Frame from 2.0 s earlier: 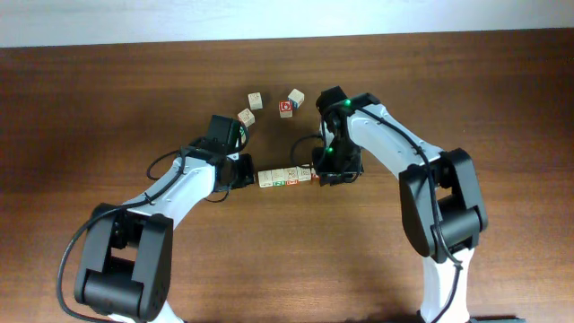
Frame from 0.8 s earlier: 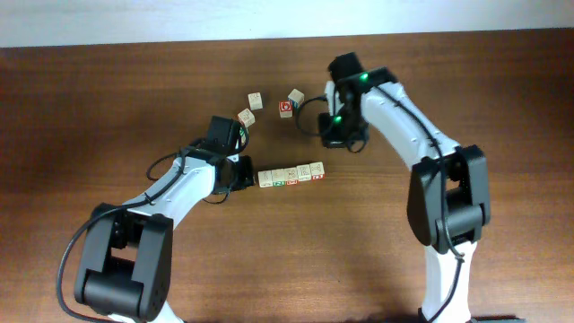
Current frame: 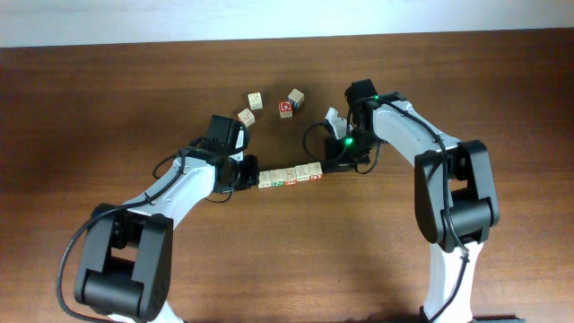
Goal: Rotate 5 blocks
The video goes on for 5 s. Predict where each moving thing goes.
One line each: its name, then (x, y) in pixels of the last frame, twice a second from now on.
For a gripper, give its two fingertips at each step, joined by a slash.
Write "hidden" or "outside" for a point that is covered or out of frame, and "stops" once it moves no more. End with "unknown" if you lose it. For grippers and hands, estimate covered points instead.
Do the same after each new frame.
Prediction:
wooden letter block 1: (265, 179) (262, 179) (257, 179) (252, 178) (249, 177) (249, 177) (252, 177) (255, 177) (258, 176) (260, 172) (261, 169)
wooden letter block 2 with green side: (277, 178) (274, 177) (269, 177) (262, 175) (257, 173) (254, 173) (254, 174) (256, 173) (258, 173) (260, 168) (261, 165)
wooden letter block 3 with red side: (290, 176) (286, 175) (282, 175) (274, 173) (267, 170) (261, 169) (255, 169) (257, 169) (259, 168) (260, 164) (260, 161)
wooden letter block 4: (302, 173) (299, 172) (294, 171) (286, 169) (279, 165) (267, 164) (256, 164) (257, 164) (259, 163) (260, 159) (260, 156)
wooden letter block 5 with red and blue sides: (315, 170) (312, 170) (308, 169) (300, 165) (292, 161) (276, 159) (258, 159) (259, 159) (259, 158) (260, 154) (260, 150)
robot's left gripper: (251, 177)/(251, 177) (253, 177)/(253, 177) (249, 176)/(249, 176) (240, 175)/(240, 175) (237, 175)/(237, 175) (231, 177)/(231, 177) (248, 177)/(248, 177) (241, 172)/(241, 172) (213, 151)/(213, 151) stops
robot's right gripper: (323, 170)/(323, 170) (319, 170)/(319, 170) (314, 169)/(314, 169) (305, 164)/(305, 164) (300, 160)/(300, 160) (281, 154)/(281, 154) (255, 165)/(255, 165) (255, 165)/(255, 165) (249, 163)/(257, 162) (248, 158)/(258, 156) (247, 151)/(259, 153)

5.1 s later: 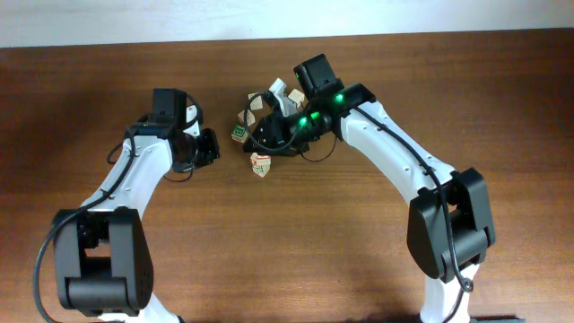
robot's left gripper: (213, 153)/(213, 153) (213, 154)/(213, 154) (213, 154)/(213, 154) (208, 122)/(208, 122) (229, 144)/(229, 144) (234, 143)/(234, 143) (234, 143)/(234, 143) (230, 146)/(230, 146) (106, 67)/(174, 72) (113, 69)/(178, 73) (112, 70)/(177, 73)
robot's right gripper: (246, 150)/(258, 153) (243, 146)/(256, 148) (241, 137)/(255, 141) (341, 106)/(341, 106) (292, 157)/(292, 157) (273, 163)/(273, 163) (265, 161)/(265, 161) (268, 164)/(268, 164) (393, 141)/(453, 132) (418, 117)/(483, 111) (401, 173)/(452, 159)

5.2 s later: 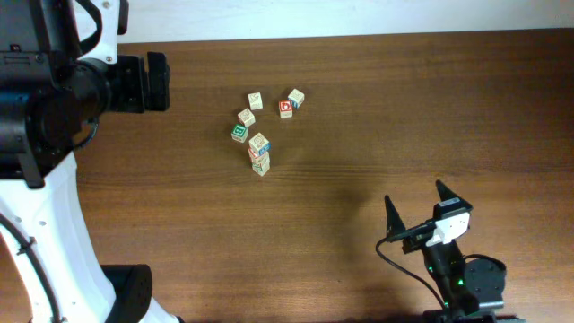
robot's left gripper: (112, 70)/(177, 73) (112, 70)/(177, 73) (107, 68)/(173, 72) (110, 159)/(174, 168) (143, 193)/(195, 197) (146, 201)/(196, 204) stops

